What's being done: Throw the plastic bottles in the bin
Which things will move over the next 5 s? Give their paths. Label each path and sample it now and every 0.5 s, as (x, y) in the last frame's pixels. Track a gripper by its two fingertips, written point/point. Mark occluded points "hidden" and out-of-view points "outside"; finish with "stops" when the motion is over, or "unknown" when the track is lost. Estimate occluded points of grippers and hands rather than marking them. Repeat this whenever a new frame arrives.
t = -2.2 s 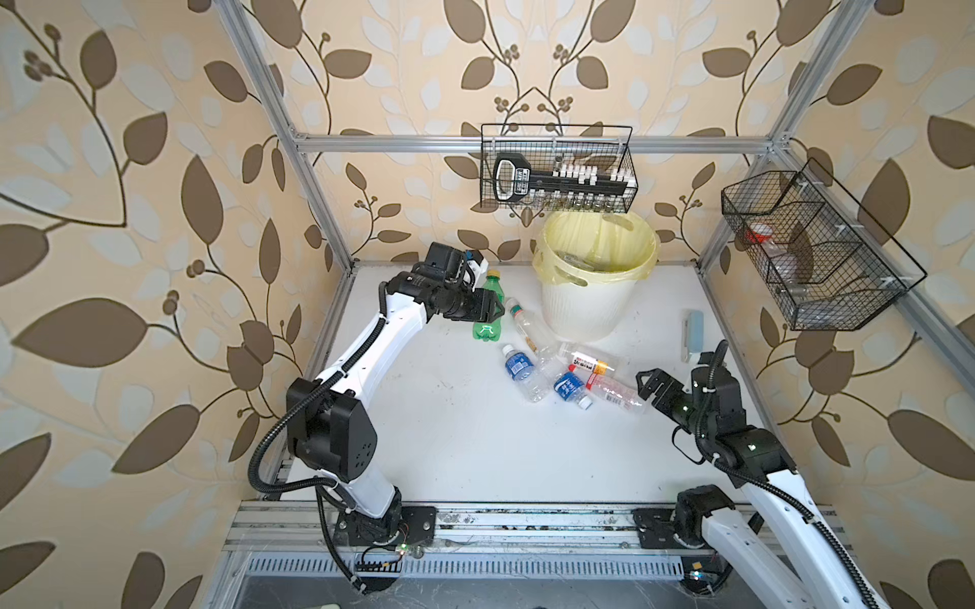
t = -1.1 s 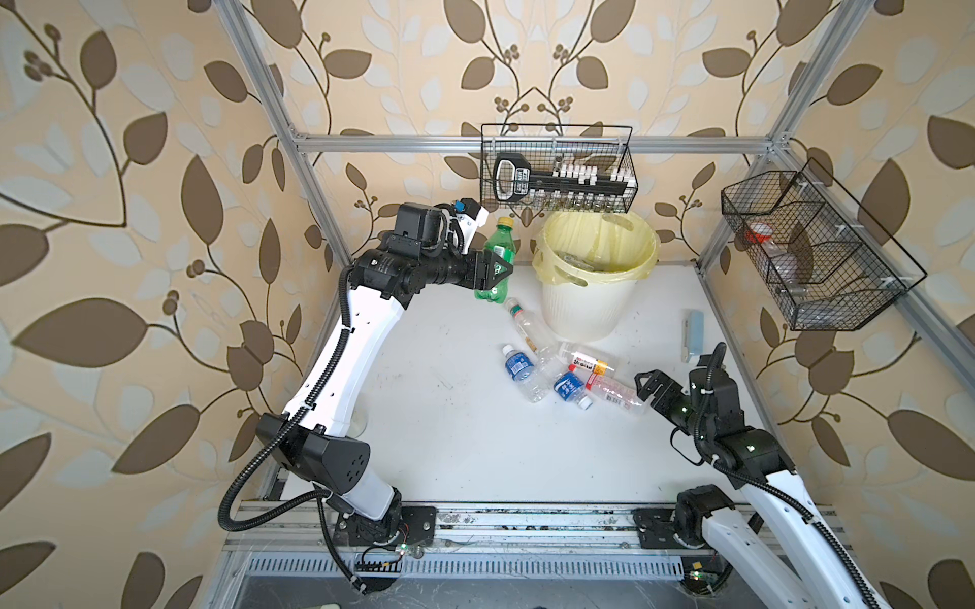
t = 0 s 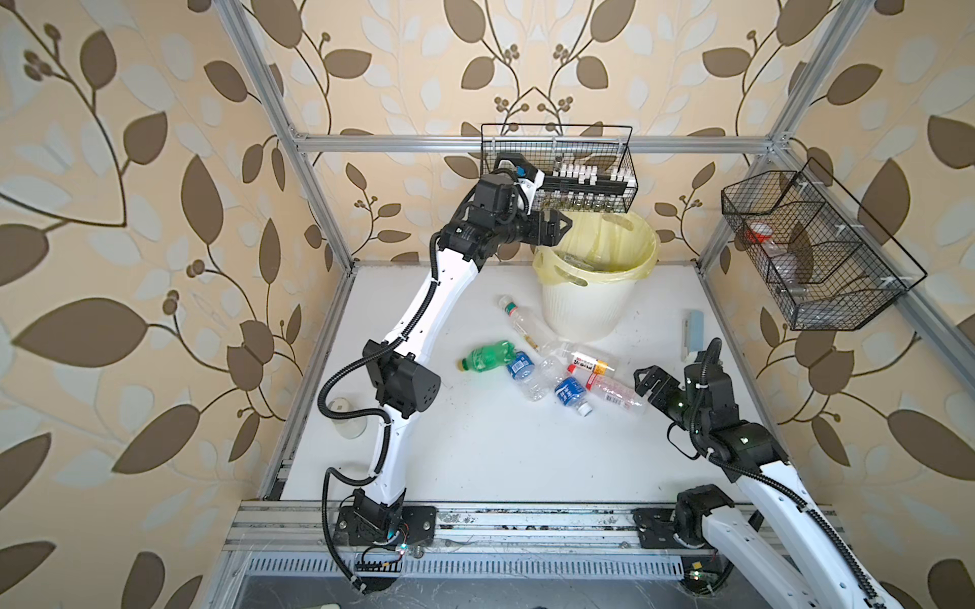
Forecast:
green plastic bottle: (487, 358) (434, 432) (382, 473) (376, 463) (375, 460) (376, 461) (376, 464) (375, 465) (375, 466) (372, 469) (369, 472)
clear bottle with red and white label: (529, 326) (515, 335) stops
left gripper: (573, 225)/(568, 219) (448, 238)/(446, 230) (452, 279)/(451, 273) (454, 283)/(452, 277) (457, 297)/(454, 289) (442, 311)/(442, 304) (425, 320)/(424, 312) stops
right gripper: (637, 391)/(634, 373) (625, 391)/(622, 371) (602, 393)/(600, 370) (596, 396)/(594, 371) (570, 413)/(558, 387) (480, 419)/(500, 393) (427, 461)/(437, 425) (400, 465)/(408, 428) (388, 472)/(386, 434) (385, 479)/(379, 443) (385, 483)/(376, 451)

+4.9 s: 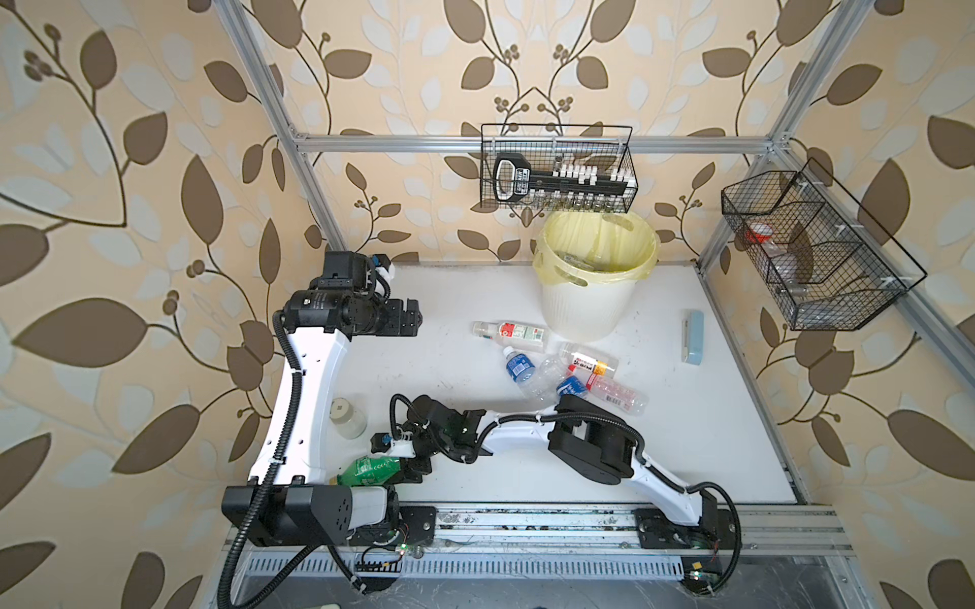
green plastic bottle: (369, 472) (381, 465) (440, 438) (483, 407) (564, 344) (614, 318) (629, 249) (615, 263) (606, 273) stops
left gripper: (422, 320)/(421, 312) (422, 321)/(421, 313) (424, 324)/(422, 317) (431, 323)/(431, 317) (442, 317)/(441, 311) (451, 325)/(448, 319) (455, 329)/(452, 322) (456, 329)/(452, 323) (463, 330)/(460, 324) (480, 332)/(477, 324) (494, 341)/(484, 332)
right gripper: (384, 484)/(375, 451) (399, 475)/(390, 449) (452, 453)/(451, 427) (488, 427)/(503, 405) (560, 367)/(583, 355) (601, 340)/(629, 333) (614, 263)/(640, 259) (617, 266)/(621, 247) (640, 319)/(634, 288) (639, 361)/(635, 332) (637, 387)/(633, 362)

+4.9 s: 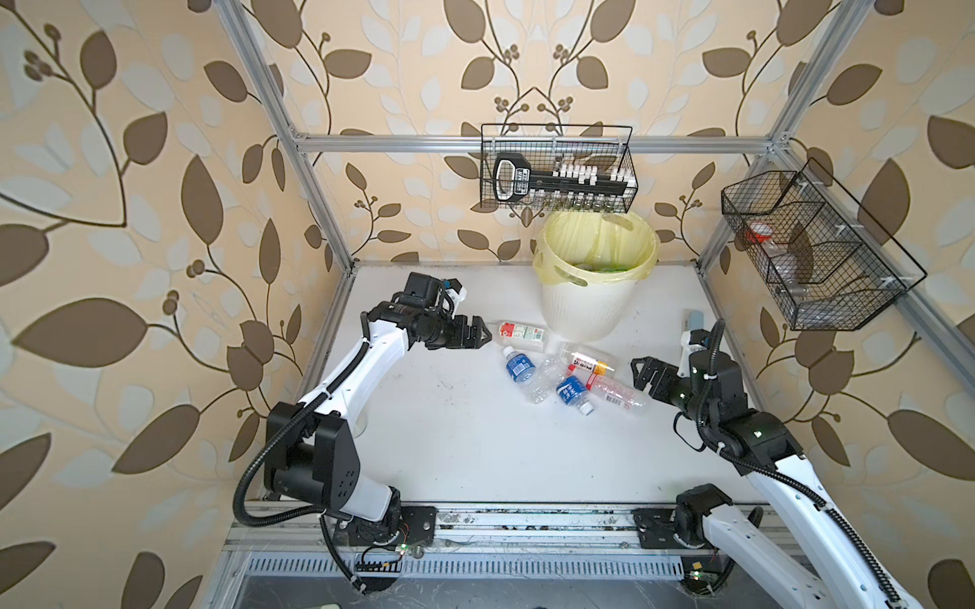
clear bottle with blue label: (527, 375) (527, 375) (527, 375) (527, 375) (522, 377) (516, 379) (509, 379) (492, 375) (475, 351) (464, 329) (471, 306)
left gripper: (492, 338)/(487, 327) (501, 352)/(470, 348) (508, 362)/(457, 366) (516, 361)/(463, 368) (527, 367)/(473, 371) (537, 373)/(484, 373) (527, 382)/(486, 381) (507, 385)/(475, 378) (490, 357)/(468, 348) (481, 331)/(468, 321) (490, 306)/(482, 296)

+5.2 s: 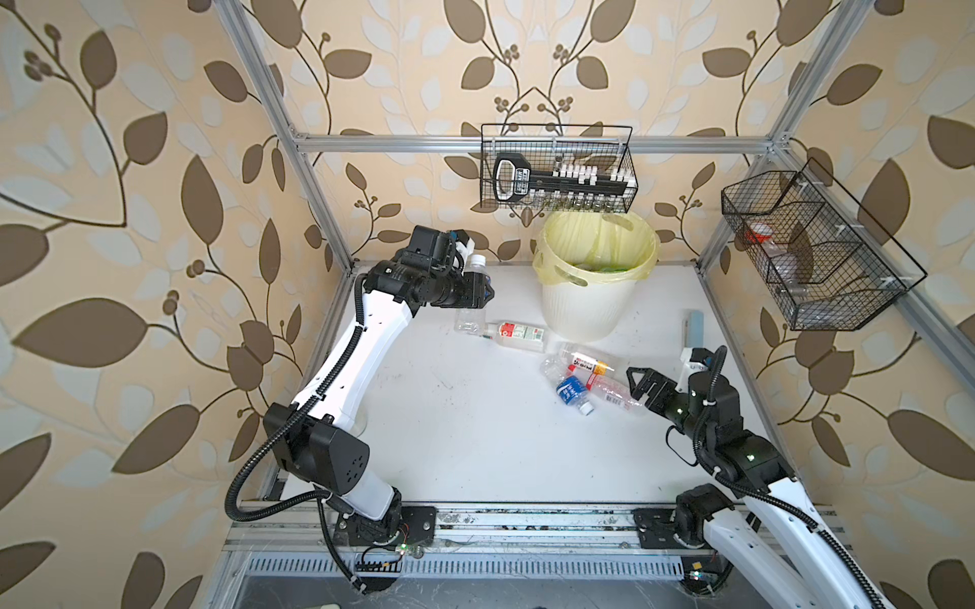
clear bottle with blue label: (474, 295) (484, 263) (501, 235) (556, 227) (591, 240) (603, 256) stops
left gripper: (494, 295)/(487, 285) (501, 263)/(497, 254) (521, 231)/(515, 224) (578, 219)/(571, 212) (597, 204)/(591, 196) (570, 224)/(564, 217) (526, 268)/(520, 262) (498, 309)/(496, 299) (488, 346)/(491, 330) (482, 373)/(488, 357) (473, 378)/(479, 363)
right gripper: (631, 393)/(628, 368) (631, 394)/(628, 370) (632, 393)/(630, 369) (634, 394)/(633, 371) (633, 394)/(631, 371) (628, 393)/(626, 369) (623, 393)/(622, 368) (621, 396)/(619, 369) (620, 401)/(617, 374) (610, 406)/(606, 377) (585, 411)/(579, 382)

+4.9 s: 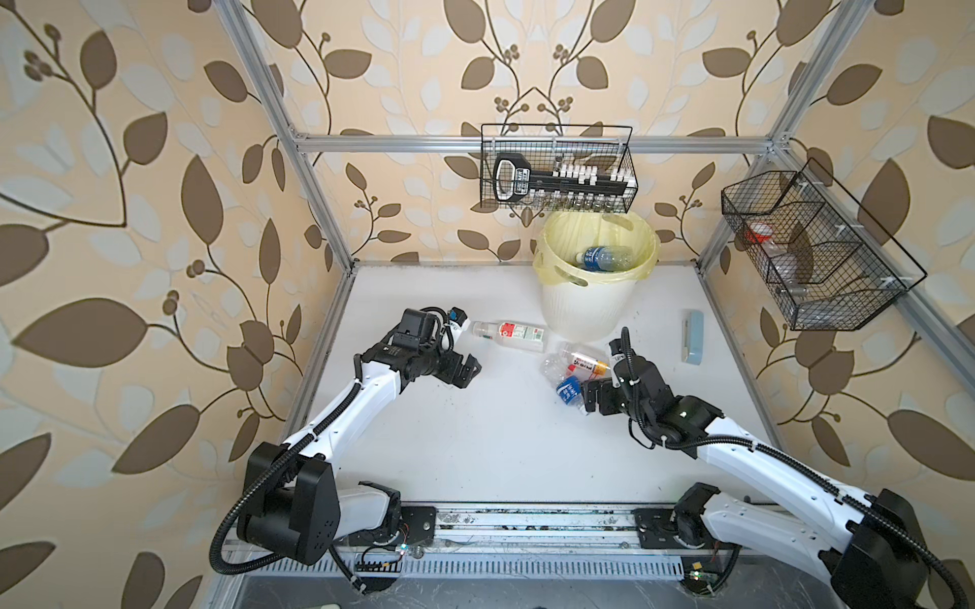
clear bottle with blue label: (567, 385) (567, 385) (566, 385) (561, 386) (557, 387) (552, 389) (549, 391) (562, 375) (585, 355) (609, 317) (628, 273)
right gripper: (588, 411)/(582, 382) (574, 410)/(568, 382) (559, 409)/(555, 381) (551, 410)/(555, 381) (551, 410)/(561, 385) (545, 407)/(562, 389) (538, 404)/(558, 391) (551, 388)/(573, 377) (572, 364)/(597, 359) (595, 321)/(622, 325) (612, 276)/(639, 285)

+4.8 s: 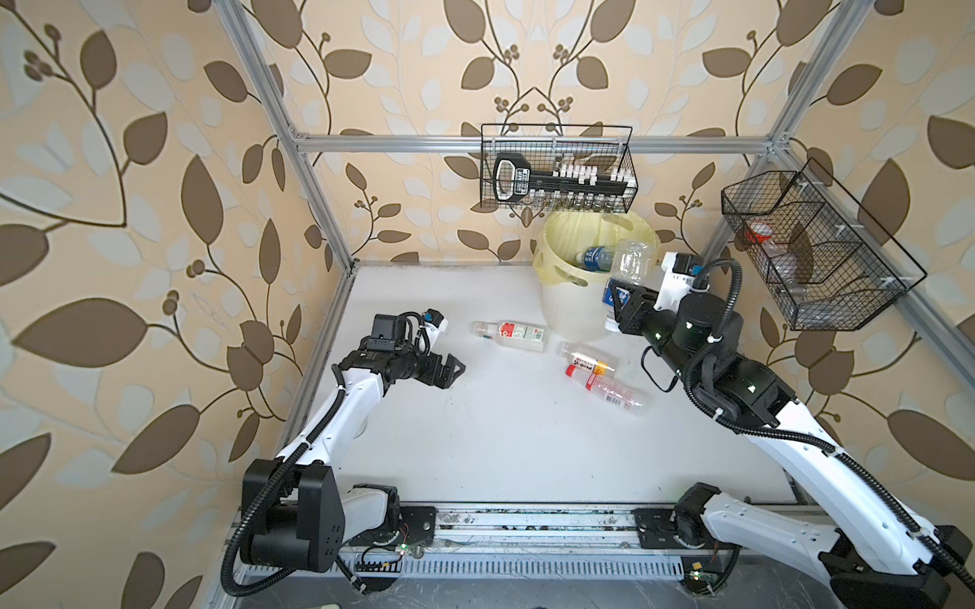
clear bottle with blue label: (626, 283) (631, 252) (617, 247) (601, 259) stops
left gripper: (459, 376)/(465, 364) (458, 376)/(465, 364) (456, 376)/(463, 364) (453, 375)/(458, 362) (449, 369)/(454, 357) (446, 347)/(447, 335) (442, 327)/(409, 336) (452, 319)/(400, 343) (491, 320)/(438, 331) (511, 329)/(472, 323) (513, 341)/(499, 319)
right gripper: (611, 286)/(638, 295) (614, 256)/(640, 266) (606, 241)/(623, 233) (608, 272)/(612, 242) (624, 326)/(622, 293) (628, 358)/(625, 327) (635, 378)/(632, 346) (639, 390)/(637, 359) (639, 398)/(638, 368) stops

